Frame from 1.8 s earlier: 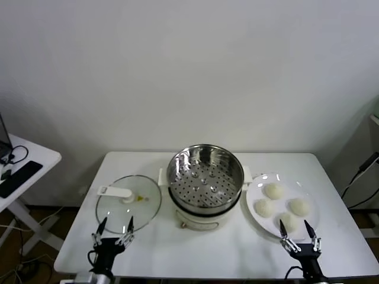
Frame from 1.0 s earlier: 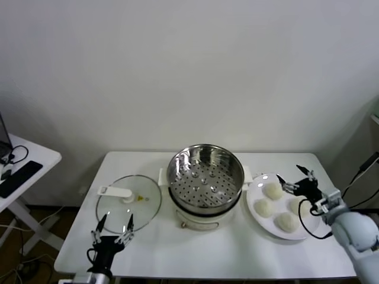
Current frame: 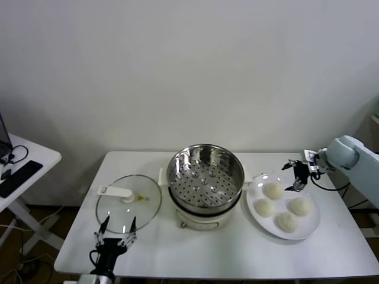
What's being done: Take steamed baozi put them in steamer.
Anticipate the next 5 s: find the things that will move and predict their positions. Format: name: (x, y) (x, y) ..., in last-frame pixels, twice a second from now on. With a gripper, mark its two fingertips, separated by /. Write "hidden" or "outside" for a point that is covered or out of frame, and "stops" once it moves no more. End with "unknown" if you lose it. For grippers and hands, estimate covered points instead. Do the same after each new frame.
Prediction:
white steamed baozi: (273, 191) (273, 191) (273, 190) (273, 190) (273, 189) (272, 173) (251, 154) (221, 148) (206, 157) (203, 163) (203, 163)
robot's left gripper: (108, 218)/(133, 218) (107, 218)/(132, 218) (104, 223)/(130, 222) (105, 223)/(131, 223) (104, 223)/(130, 223) (103, 223)/(128, 223) (103, 220)/(129, 220) stops
robot's right gripper: (282, 171)/(284, 192) (280, 177)/(284, 196) (274, 180)/(280, 198) (273, 182)/(278, 200) (272, 183)/(276, 197) (272, 168)/(277, 181) (243, 138)/(253, 152) (208, 146)/(223, 155) (197, 157)/(213, 161) (193, 162)/(211, 166) (197, 156)/(218, 161)

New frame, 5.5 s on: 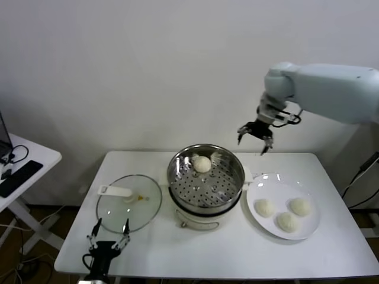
white steamed baozi: (264, 208) (264, 208) (264, 208) (264, 208) (265, 204) (267, 186) (261, 168) (224, 152) (196, 163) (190, 174) (188, 179)
robot's left gripper: (100, 220)/(126, 220) (100, 221)/(126, 221) (100, 224)/(126, 224) (100, 224)/(126, 225) stops
robot's right gripper: (245, 146)/(266, 159) (273, 177)/(285, 198) (269, 194)/(275, 216) (267, 197)/(270, 218) (263, 200)/(265, 216) (267, 191)/(270, 206) (260, 158)/(265, 174) (218, 145)/(222, 162) (192, 159)/(196, 175) (188, 172)/(193, 187) (185, 173)/(189, 188)

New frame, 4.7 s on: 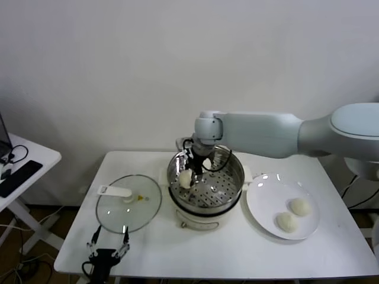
white steamed baozi: (288, 222) (288, 222) (288, 222) (288, 222) (288, 222) (288, 222) (288, 222) (288, 221) (287, 210) (272, 171) (233, 162)
robot's right gripper: (186, 173)/(191, 188) (184, 174)/(190, 190) (189, 164)/(196, 184) (232, 161)/(241, 183) (281, 186)/(293, 208) (289, 206)/(299, 229) (285, 210)/(292, 232) (286, 213)/(292, 231) (283, 202)/(290, 218) (267, 163)/(278, 179) (226, 158)/(242, 170)

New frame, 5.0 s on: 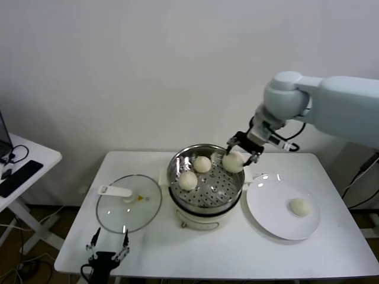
white steamed baozi: (233, 162) (214, 184) (211, 189) (208, 194) (207, 196) stops
white steamed baozi: (300, 206) (300, 206) (300, 206) (300, 206) (300, 206) (300, 206) (300, 206) (300, 206) (299, 206) (299, 202) (288, 175)
robot's right gripper: (226, 158)/(242, 170) (206, 183)/(224, 191) (200, 196)/(217, 202) (199, 184)/(221, 193) (239, 162)/(259, 178) (288, 173)/(300, 194) (300, 191)/(309, 212) (298, 196)/(307, 216) (295, 197)/(303, 216) (296, 196)/(302, 210) (283, 170)/(290, 185)

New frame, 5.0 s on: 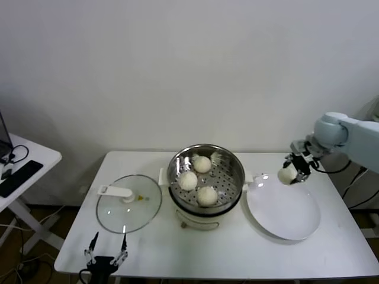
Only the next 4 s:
white steamed baozi: (288, 175) (255, 159) (245, 164) (234, 170) (223, 175) stops
robot's right gripper: (283, 170)/(290, 185) (251, 154)/(259, 170) (228, 161)/(235, 176) (223, 169)/(230, 185) (219, 167)/(227, 186) (220, 155)/(227, 176) (210, 129)/(204, 151) (229, 129)/(212, 144) (254, 169)/(233, 177)

